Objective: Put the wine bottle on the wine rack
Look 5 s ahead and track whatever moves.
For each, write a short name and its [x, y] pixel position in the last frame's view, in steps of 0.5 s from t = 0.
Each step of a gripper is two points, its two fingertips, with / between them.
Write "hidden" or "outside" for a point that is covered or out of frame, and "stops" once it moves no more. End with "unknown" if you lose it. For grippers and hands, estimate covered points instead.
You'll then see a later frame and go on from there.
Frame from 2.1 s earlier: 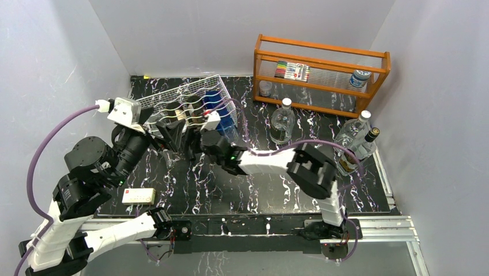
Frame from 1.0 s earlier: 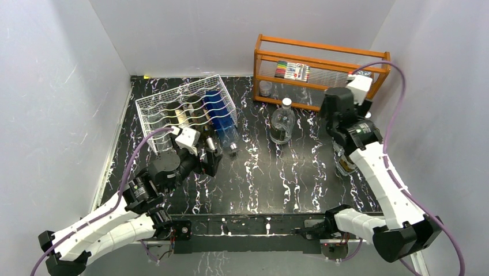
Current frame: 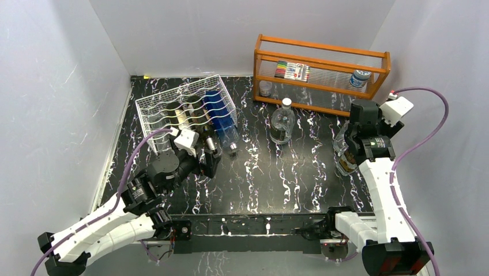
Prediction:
square clear bottle with black and gold label: [356, 153] [356, 153] [343, 148] [307, 143] [278, 148] [270, 157] [265, 163] [257, 171] [246, 168] [238, 164] [238, 160]
robot's left gripper: [198, 146]/[221, 155] [199, 147]/[222, 156] [204, 147]/[227, 157] [215, 147]/[236, 159] [223, 149]/[242, 162] [238, 159]/[253, 176] [254, 160]/[264, 179] [259, 166]/[264, 180] [247, 162]/[252, 177] [239, 154]/[239, 170] [241, 152]/[238, 168]
robot's right gripper: [373, 123]/[386, 134] [371, 130]/[378, 135] [350, 126]/[358, 130] [315, 124]/[322, 126] [295, 135]/[300, 136] [287, 143]/[291, 143] [284, 145]/[288, 144] [283, 146]/[286, 146] [279, 151]/[285, 150] [265, 155]/[274, 149] [252, 169]/[262, 161]

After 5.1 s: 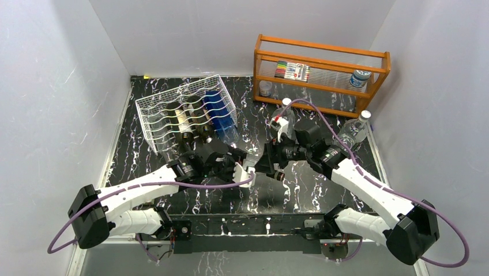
square clear bottle with black and gold label: [238, 159] [241, 156] [246, 157] [250, 159] [255, 161] [246, 146] [232, 125] [218, 104] [215, 97] stops
robot's left gripper: [241, 152]/[238, 168] [244, 149]/[241, 164] [242, 149]/[239, 164] [233, 140]/[237, 164] [216, 135]/[232, 158] [185, 129]/[212, 137] [166, 124]/[195, 130] [164, 132]/[192, 137] [164, 133]/[193, 138] [167, 134]/[195, 139] [170, 138]/[198, 143]
robot's right gripper: [253, 168]/[263, 161] [243, 167]/[252, 163] [242, 167]/[252, 163] [252, 170]/[265, 166] [256, 171]/[270, 166] [248, 156]/[262, 152] [233, 126]/[248, 123] [215, 103]/[230, 102] [211, 105]/[226, 104] [211, 104]/[227, 103] [210, 99]/[229, 98]

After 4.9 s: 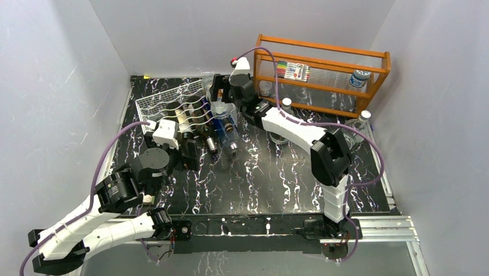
round clear bottle with dark and red label: [282, 124] [282, 124] [282, 124] [282, 124] [282, 124] [283, 123] [280, 130] [260, 142] [255, 149] [260, 152] [262, 151]
robot's left gripper: [173, 142]/[200, 147] [181, 146]/[207, 150] [199, 147]/[224, 151] [210, 134]/[234, 137] [198, 135]/[220, 137] [188, 136]/[210, 137] stops
robot's right gripper: [211, 89]/[230, 88] [242, 86]/[265, 84] [292, 95]/[315, 97] [280, 100]/[298, 98] [282, 108]/[293, 107] [283, 105]/[292, 104] [283, 118]/[292, 116] [267, 146]/[276, 145] [276, 176]/[284, 174] [276, 186]/[284, 184] [275, 189]/[282, 187]

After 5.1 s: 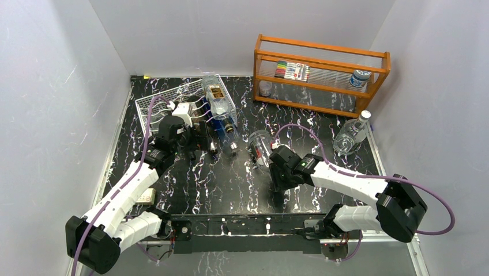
round clear bottle with dark and red label: [262, 151] [261, 149] [261, 148] [263, 147] [265, 146] [269, 148] [274, 147] [269, 132] [245, 108] [211, 99] [195, 98]
robot's left gripper: [188, 138]/[210, 138] [188, 138]/[210, 138] [189, 139]/[211, 139] [189, 139]/[211, 139] [189, 139]/[211, 139] [189, 139]/[211, 139] [187, 138]/[209, 138] [170, 132]/[193, 128] [149, 122]/[175, 116] [130, 123]/[158, 117] [131, 126]/[159, 121]
robot's right gripper: [275, 189]/[282, 187] [270, 183]/[283, 180] [266, 175]/[280, 172] [266, 171]/[279, 169] [268, 170]/[276, 169] [275, 174]/[282, 172] [278, 172]/[286, 170] [270, 152]/[277, 149] [240, 133]/[247, 129] [204, 121]/[212, 119] [196, 125]/[204, 124]

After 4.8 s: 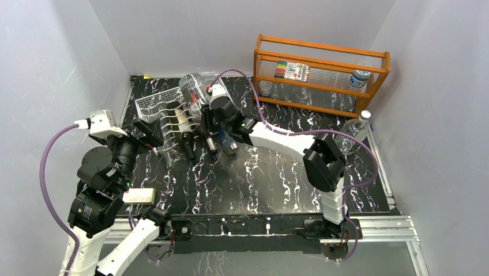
robot's left gripper: [130, 124]/[158, 118] [131, 127]/[159, 121] [130, 128]/[158, 123] [130, 129]/[159, 124] [130, 129]/[159, 124] [134, 131]/[163, 126] [160, 139]/[184, 136] [168, 136]/[191, 134] [171, 142]/[194, 139] stops
robot's right gripper: [201, 123]/[209, 120] [196, 125]/[203, 124] [197, 121]/[205, 120] [190, 116]/[204, 114] [190, 109]/[207, 107] [218, 97]/[238, 94] [298, 104]/[322, 107] [348, 106]/[369, 118] [355, 111]/[373, 122] [356, 116]/[366, 121] [346, 116]/[355, 120]

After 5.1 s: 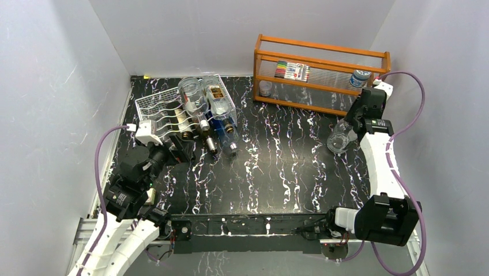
round clear bottle with white cap: [345, 133] [307, 139] [290, 148] [282, 148] [275, 148] [275, 148] [276, 147] [275, 149] [266, 157] [251, 165] [241, 168]
robot's left gripper: [170, 142]/[192, 141] [171, 139]/[194, 139] [172, 138]/[195, 138] [172, 138]/[195, 138] [171, 138]/[194, 138] [170, 138]/[193, 138] [170, 138]/[193, 138] [173, 139]/[196, 138] [178, 135]/[201, 134] [187, 135]/[207, 133] [189, 145]/[209, 139]
robot's right gripper: [350, 116]/[360, 120] [308, 122]/[317, 122] [280, 133]/[290, 130] [272, 129]/[286, 125] [271, 129]/[284, 125] [274, 132]/[283, 129] [273, 124]/[282, 121] [279, 126]/[288, 124] [277, 135]/[285, 134] [275, 151]/[282, 149] [265, 170]/[271, 167]

